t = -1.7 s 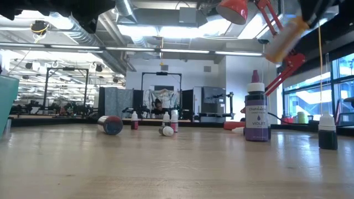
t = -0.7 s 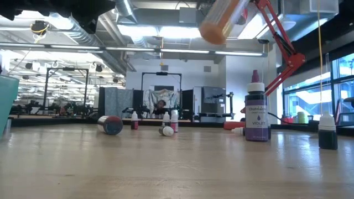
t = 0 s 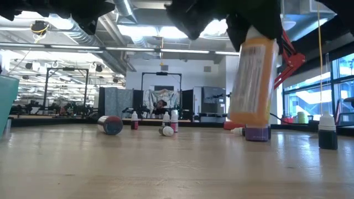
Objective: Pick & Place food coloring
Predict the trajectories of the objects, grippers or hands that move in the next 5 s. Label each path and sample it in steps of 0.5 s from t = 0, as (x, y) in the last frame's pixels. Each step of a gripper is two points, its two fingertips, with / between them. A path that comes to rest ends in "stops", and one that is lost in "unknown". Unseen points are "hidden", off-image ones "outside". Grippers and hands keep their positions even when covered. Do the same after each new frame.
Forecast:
yellow food coloring bottle: (255, 69) (258, 85) (262, 98) (263, 99) (260, 99) stops
robot's right gripper: (282, 39)/(283, 53) (288, 65)/(287, 77) (287, 64)/(286, 79) (302, 48)/(298, 73) (303, 16)/(286, 44) outside outside outside outside outside outside/(278, 18)

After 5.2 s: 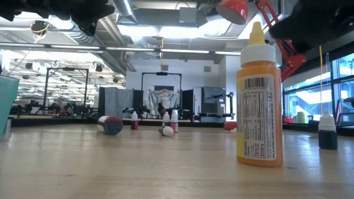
yellow food coloring bottle: (259, 99) (259, 99) (256, 99) (248, 100) (227, 93) (164, 52) (124, 21) (107, 69) (111, 94) (112, 102) (113, 103)
robot's right gripper: (301, 4)/(271, 33) (292, 67)/(265, 83) (279, 104)/(254, 113) (227, 107)/(219, 116) (217, 100)/(213, 109) (143, 42)/(146, 55) (98, 1)/(107, 11) (81, 75)/(91, 79) (92, 101)/(101, 102) (91, 103)/(104, 104) (82, 104)/(106, 107)

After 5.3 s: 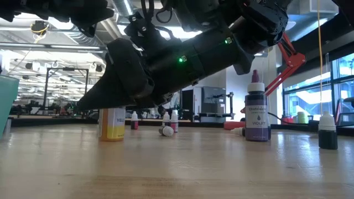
robot's left gripper: (113, 12)/(107, 5) (113, 12)/(107, 5) (113, 12)/(107, 5) (113, 14)/(107, 6) (112, 17)/(106, 9) (113, 34)/(106, 26) (124, 56)/(116, 48) (152, 24)/(146, 11) (162, 14)/(156, 0) (162, 13)/outside (155, 27)/(145, 1)
robot's right gripper: (78, 105)/(108, 109) (95, 137)/(122, 131) (129, 137)/(148, 129) (197, 64)/(192, 73) outside/(250, 21) (256, 20)/(247, 42) outside/(245, 29) stops

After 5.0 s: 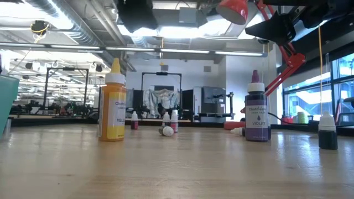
yellow food coloring bottle: (113, 103) (113, 103) (113, 103) (113, 103) (113, 103) (113, 103) (110, 97) (86, 64) (59, 27) hidden hidden
robot's left gripper: (155, 27)/(145, 1) (137, 52)/(121, 38) (130, 61)/(116, 49) (127, 75)/(114, 68) (124, 91)/(109, 87) (124, 85)/(110, 80) (120, 84)/(112, 81) (101, 47)/(93, 40) outside outside outside
robot's right gripper: (262, 0)/(245, 31) (262, 2)/(245, 32) (262, 3)/(245, 31) (262, 3)/(245, 31) (262, 4)/(245, 32) (262, 4)/(245, 32) (263, 5)/(245, 32) (263, 7)/(245, 32) stops

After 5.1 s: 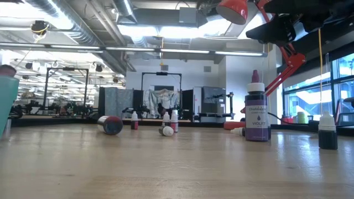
robot's left gripper: outside outside outside outside outside (64, 51)/(54, 46) (131, 38)/(120, 32) (132, 41)/(118, 27) (132, 77)/(108, 70) (126, 93)/(106, 97) (124, 121)/(103, 130)
robot's right gripper: (263, 8)/(246, 34) (263, 9)/(246, 34) (263, 8)/(246, 34) (263, 9)/(246, 34) (263, 9)/(246, 34) (263, 9)/(246, 34) (263, 9)/(246, 34) (263, 9)/(246, 34) (264, 11)/(246, 36) (261, 15)/(245, 38) (261, 17)/(245, 39)

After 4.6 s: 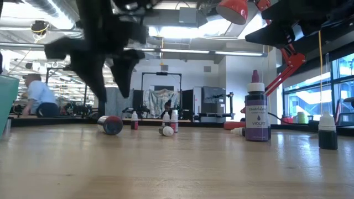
large red food coloring bottle: (110, 125) (112, 125) (106, 125) (112, 100) (138, 2) hidden hidden hidden hidden hidden hidden
robot's left gripper: (126, 98)/(105, 103) (122, 125)/(101, 134) (115, 129)/(102, 135) (122, 105)/(112, 106) outside outside outside outside outside outside outside
robot's right gripper: (261, 16)/(245, 39) (261, 17)/(245, 39) (261, 17)/(245, 39) (261, 17)/(245, 39) (258, 0)/(242, 28) outside outside outside outside outside outside

